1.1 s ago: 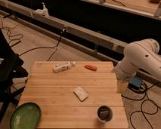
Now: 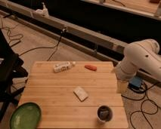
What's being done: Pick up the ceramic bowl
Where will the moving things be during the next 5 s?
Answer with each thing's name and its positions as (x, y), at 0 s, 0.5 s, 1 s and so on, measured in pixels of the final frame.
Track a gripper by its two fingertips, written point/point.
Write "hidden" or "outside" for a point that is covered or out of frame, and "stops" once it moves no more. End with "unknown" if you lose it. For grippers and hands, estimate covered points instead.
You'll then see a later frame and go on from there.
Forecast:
robot's right gripper: (119, 93)/(113, 74) (119, 93)/(113, 74) (119, 93)/(113, 74) (111, 91)/(104, 72) (90, 98)/(78, 80) (71, 112)/(55, 96) (71, 112)/(55, 96) (60, 117)/(42, 106) (42, 121)/(22, 114) (41, 121)/(22, 115) (44, 123)/(26, 116)

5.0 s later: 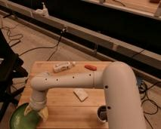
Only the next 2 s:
green ceramic bowl: (25, 117) (25, 117) (26, 117) (28, 111) (31, 101)
robot's right gripper: (44, 123)/(26, 116) (46, 124)/(29, 117) (45, 123)/(35, 118) (41, 119)/(40, 119) (42, 108)/(41, 108)

